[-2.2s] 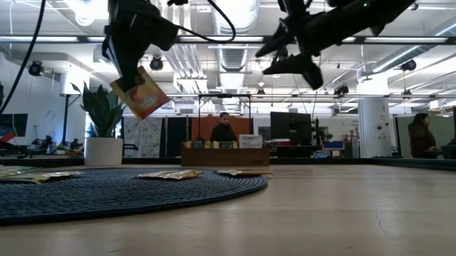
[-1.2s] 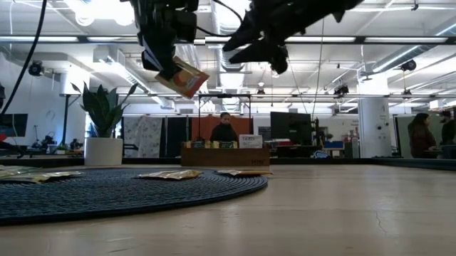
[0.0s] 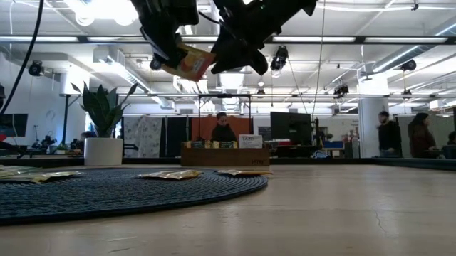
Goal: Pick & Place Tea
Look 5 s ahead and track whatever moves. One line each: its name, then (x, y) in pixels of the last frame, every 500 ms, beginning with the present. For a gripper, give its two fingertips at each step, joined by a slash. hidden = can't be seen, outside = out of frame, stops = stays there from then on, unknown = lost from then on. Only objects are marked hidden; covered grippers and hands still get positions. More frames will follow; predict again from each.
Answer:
orange tea packet: (189, 63) (187, 65) (186, 68) (185, 70) (186, 70) (187, 70) (188, 69) (188, 69) (189, 69) (190, 73) (190, 88)
robot's left gripper: (177, 63)/(177, 63) (174, 72)/(174, 72) (171, 73)/(171, 73) (174, 70)/(174, 70) (177, 69)/(177, 69) (183, 67)/(183, 67) (184, 68)/(184, 68) (186, 65)/(186, 65) (186, 65)/(186, 65) (186, 65)/(186, 65) (182, 81)/(182, 81)
robot's right gripper: (207, 65)/(212, 72) (203, 59)/(208, 67) (203, 60)/(208, 68) (201, 70)/(207, 80) (203, 75)/(204, 77) (203, 75)/(204, 76) (202, 72)/(202, 72) (204, 76)/(205, 76) (205, 77)/(205, 77) (207, 81)/(207, 81) (217, 90)/(217, 90)

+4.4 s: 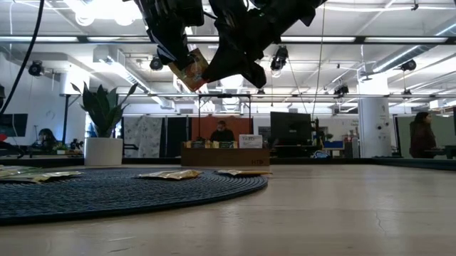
orange tea packet: (190, 70) (190, 85) (191, 99) (191, 114) (193, 128) (194, 143) (197, 146) (200, 150) stops
robot's left gripper: (186, 65)/(186, 65) (184, 77)/(184, 77) (182, 84)/(182, 84) (186, 114)/(186, 114) (190, 123)/(190, 123) (189, 138)/(189, 138) (199, 140)/(198, 140) (193, 129)/(193, 131) (215, 69)/(215, 65) (177, 41)/(176, 34) (97, 100)/(98, 94)
robot's right gripper: (206, 80)/(207, 81) (209, 83)/(209, 84) (231, 102)/(232, 103) (249, 84)/(249, 84) (274, 103)/(275, 103) (283, 112)/(283, 112) (284, 113)/(284, 114) (280, 113)/(281, 113) (269, 108)/(269, 108) (255, 97)/(255, 97) (246, 97)/(246, 98)

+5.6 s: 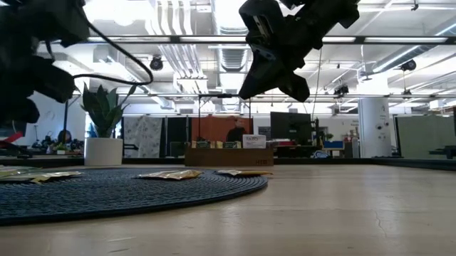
yellow-orange tea packet: (244, 173) (244, 173) (244, 173) (244, 173) (244, 173) (244, 173) (244, 173) (247, 172) (240, 161) (238, 160) (239, 115)
gold foil tea packet: (170, 174) (170, 174) (170, 174) (170, 174) (170, 174) (170, 174) (172, 174) (182, 174) (177, 174) stops
round dark blue placemat: (110, 192) (110, 192) (110, 192) (110, 192) (110, 192) (110, 192) (112, 192) (121, 191) (117, 191) stops
green foil tea packet: (9, 171) (9, 171) (9, 171) (10, 171) (10, 171) (10, 171) (13, 171) (26, 171) (21, 171) stops
robot's left gripper: outside outside outside outside (41, 136)/(36, 124) (157, 114)/(162, 99) (209, 150)/(213, 137) (213, 172)/(217, 159) (216, 174)/(221, 162) (217, 173)/(222, 161) (212, 116)/(216, 103)
robot's right gripper: (242, 96)/(243, 97) (242, 97)/(242, 98) (242, 98)/(243, 98) (242, 98)/(242, 98) (247, 104)/(247, 105) (265, 165)/(266, 165) (264, 163)/(279, 173) (254, 161)/(269, 173) (242, 152)/(251, 161) (241, 153)/(246, 158) (240, 113)/(240, 113)

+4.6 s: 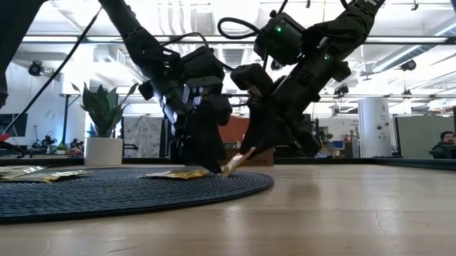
yellow-orange tea packet: (238, 161) (239, 103) (240, 69) (240, 41) (240, 40) (241, 38) (241, 38) (241, 37) (240, 43) (216, 69) (205, 78)
robot's left gripper: (217, 170)/(222, 158) (208, 102)/(213, 90) (198, 50)/(204, 36) (207, 45)/(212, 31) (227, 41)/(230, 26) (229, 40)/(232, 25) (241, 45)/(243, 33) (241, 40)/(242, 39) (239, 42)/(239, 42) (224, 67)/(224, 67) (192, 75)/(192, 75)
robot's right gripper: (242, 154)/(245, 156) (244, 98)/(244, 98) (250, 52)/(250, 52) (248, 37)/(248, 37) (252, 34)/(252, 34) (250, 35)/(250, 35) (249, 36)/(249, 36) (248, 37)/(248, 37) (238, 42)/(239, 40) (244, 45)/(250, 41) (222, 60)/(227, 64)

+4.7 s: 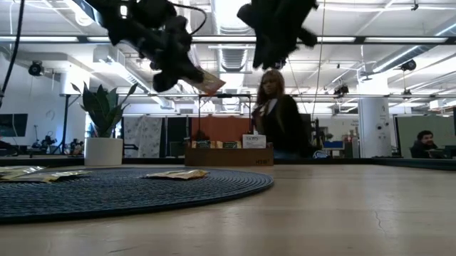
yellow-orange tea packet: (204, 81) (205, 76) (206, 71) (208, 62) (198, 67) (193, 99) (199, 123) (201, 135) (202, 144) stops
robot's left gripper: (203, 81)/(203, 81) (188, 77)/(188, 77) (202, 70)/(202, 70) (210, 56)/(210, 56) (194, 67)/(194, 67) (188, 100)/(188, 100) (199, 122)/(199, 122) (199, 137)/(199, 137) (198, 141)/(198, 141) (203, 139)/(202, 140) (196, 118)/(197, 118)
robot's right gripper: (255, 67)/(263, 68) (217, 55)/(220, 58) (215, 52)/(218, 56) (215, 52)/(217, 55) (216, 54)/(219, 58) (220, 60)/(225, 65) (234, 68)/(239, 72) (241, 75)/(244, 77) (248, 87)/(250, 88) stops

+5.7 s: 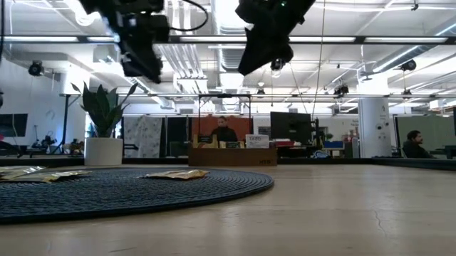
robot's left gripper: (160, 81)/(160, 74) (89, 109)/(87, 101) (95, 116)/(92, 108) (140, 129)/(139, 120) (150, 168)/(154, 159) (156, 154)/(161, 146) (135, 167)/(142, 162) (138, 166)/(145, 161) (137, 166)/(144, 161) (140, 165)/(147, 160) (150, 159)/(158, 151)
robot's right gripper: (241, 73)/(243, 75) (232, 66)/(235, 68) (229, 65)/(233, 70) (237, 120)/(243, 124) (215, 145)/(219, 148) (208, 176)/(211, 177) (199, 138)/(201, 141) (207, 183)/(209, 184) (198, 143)/(200, 145) (199, 178)/(202, 179) (201, 182)/(204, 184)

